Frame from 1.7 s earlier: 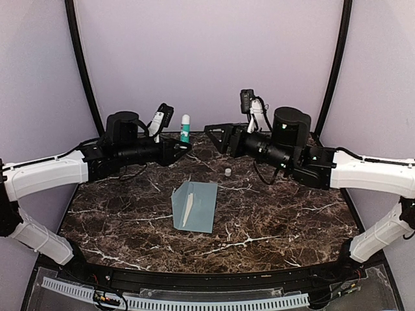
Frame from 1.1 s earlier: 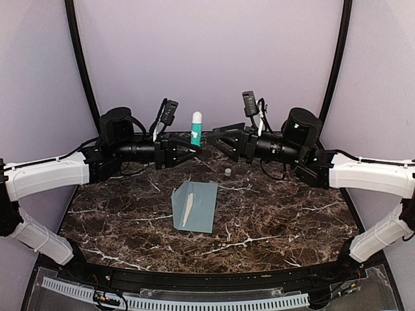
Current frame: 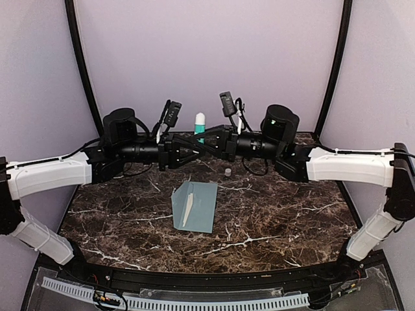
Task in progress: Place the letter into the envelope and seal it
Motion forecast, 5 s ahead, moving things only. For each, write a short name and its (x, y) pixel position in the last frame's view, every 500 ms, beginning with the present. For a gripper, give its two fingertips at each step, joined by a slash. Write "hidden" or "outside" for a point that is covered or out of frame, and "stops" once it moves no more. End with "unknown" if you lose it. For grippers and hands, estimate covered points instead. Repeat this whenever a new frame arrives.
green and white glue stick: (200, 133) (203, 134) (206, 135) (209, 135) (207, 137) (207, 138) (204, 130) (202, 124) (202, 127) (201, 128) (197, 130)
robot's left gripper: (204, 149)/(204, 152) (195, 146)/(203, 152) (186, 130)/(198, 136) (201, 126)/(213, 127) (207, 130)/(213, 130) (209, 131)/(212, 131) (204, 121)/(207, 121) (203, 117)/(205, 117) (204, 119)/(206, 120) (202, 120)/(204, 121) (198, 123)/(201, 123)
robot's right gripper: (191, 139)/(192, 137) (189, 137)/(192, 136) (204, 129)/(208, 128) (201, 141)/(204, 139) (199, 143)/(202, 141) (200, 143)/(203, 142) (207, 144)/(214, 137) (205, 151)/(208, 146) (202, 145)/(204, 143) (202, 143)/(203, 142) (196, 145)/(199, 143)

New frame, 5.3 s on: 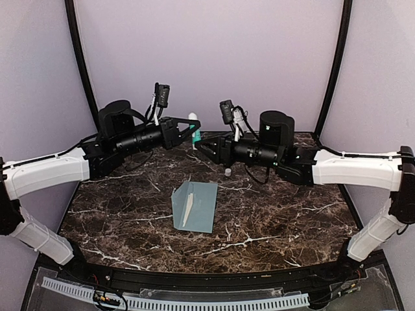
green and white glue stick: (195, 132) (187, 127) (188, 126) (190, 126) (197, 130) (203, 136) (206, 148) (206, 149) (205, 151) (205, 154) (202, 143)
robot's left gripper: (195, 123)/(198, 123) (187, 119)/(189, 118) (188, 117)/(190, 117) (189, 118)/(191, 118) (188, 123)/(194, 122) (189, 129)/(195, 128) (195, 143)/(202, 141) (200, 147)/(203, 145) (201, 147)/(203, 146) (202, 147)/(203, 146) (199, 140)/(200, 139)
robot's right gripper: (196, 144)/(203, 141) (199, 137)/(206, 135) (190, 136)/(195, 133) (188, 136)/(190, 135) (189, 136)/(191, 135) (202, 147)/(204, 145) (206, 158)/(208, 155) (206, 159)/(208, 155) (206, 160)/(208, 157) (206, 162)/(208, 158) (213, 153)/(220, 145)

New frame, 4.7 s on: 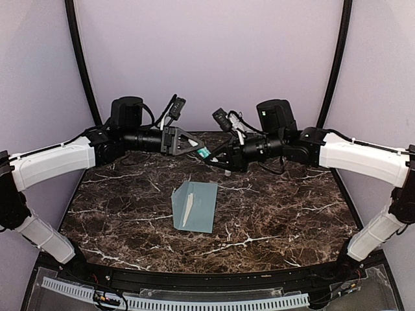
green and white glue stick: (205, 154) (199, 135) (198, 124) (200, 123) (201, 123) (201, 123) (207, 119) (226, 117) (241, 125) (246, 132) (246, 132)
robot's left gripper: (202, 146)/(203, 145) (195, 128)/(196, 127) (194, 115)/(194, 115) (197, 117)/(197, 117) (198, 118)/(198, 117) (198, 118)/(198, 117) (198, 121)/(199, 120) (184, 132)/(190, 129) (164, 174)/(178, 169) (163, 194)/(177, 188) (171, 199)/(179, 196)
robot's right gripper: (206, 161)/(208, 157) (221, 141)/(228, 136) (211, 126)/(213, 126) (204, 123)/(204, 122) (200, 124)/(200, 124) (200, 124)/(200, 124) (203, 122)/(203, 122) (223, 112)/(225, 112) (242, 124)/(245, 124) (243, 130)/(246, 131) (243, 131)/(246, 132)

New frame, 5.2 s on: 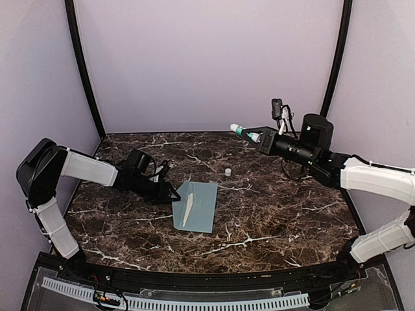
green and white glue stick: (246, 133) (243, 145) (235, 176) (226, 197) (220, 200) (220, 203) (220, 206) (218, 209) (215, 214) (217, 212) (220, 207)
light blue envelope: (195, 206) (198, 207) (203, 212) (204, 215) stops
cream folded letter: (197, 207) (200, 209) (204, 214) (206, 217) stops
robot's left gripper: (172, 201)/(179, 198) (183, 197)/(184, 197) (192, 198)/(192, 198) (193, 203)/(193, 203) stops
robot's right gripper: (243, 132)/(246, 132) (241, 144)/(244, 144) (233, 179)/(236, 178) (222, 200)/(226, 200) (215, 200)/(219, 200) (215, 206)/(220, 206) (215, 208)/(219, 208) (213, 213)/(218, 212) (210, 217)/(215, 216) (212, 214)/(217, 213) (217, 208)/(221, 207)

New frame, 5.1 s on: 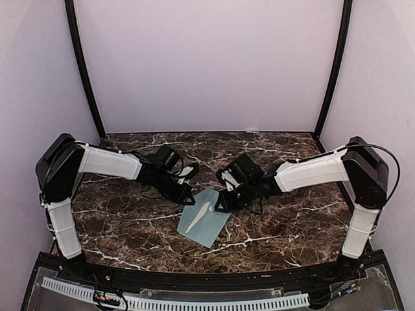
green and white glue stick: (220, 206) (220, 209) (217, 218) (217, 218) (222, 207) (224, 205) (219, 213) (217, 215) (223, 206) (223, 205) (219, 212)
robot's right gripper: (217, 208)/(222, 207) (216, 211)/(221, 210) (212, 220)/(217, 219) (213, 219)/(217, 218) (219, 209)/(223, 208) (219, 207)/(224, 206) (213, 216)/(217, 215) (212, 218)/(217, 217) (220, 208)/(224, 207) (219, 206)/(224, 206) (215, 214)/(219, 213)

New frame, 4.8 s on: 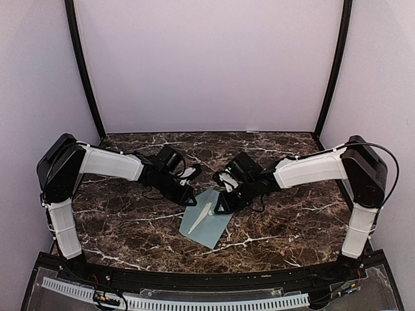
green and white glue stick: (220, 209) (216, 217) (219, 213) (223, 206) (224, 206) (219, 213) (215, 220) (220, 213) (225, 207) (223, 211) (218, 221)
robot's right gripper: (216, 212)/(220, 211) (211, 221)/(216, 219) (215, 215)/(219, 214) (220, 207)/(225, 207) (220, 207)/(225, 207) (214, 216)/(219, 215) (211, 224)/(215, 223) (217, 217)/(221, 216) (222, 209)/(226, 208) (218, 215)/(223, 214) (214, 225)/(218, 223)

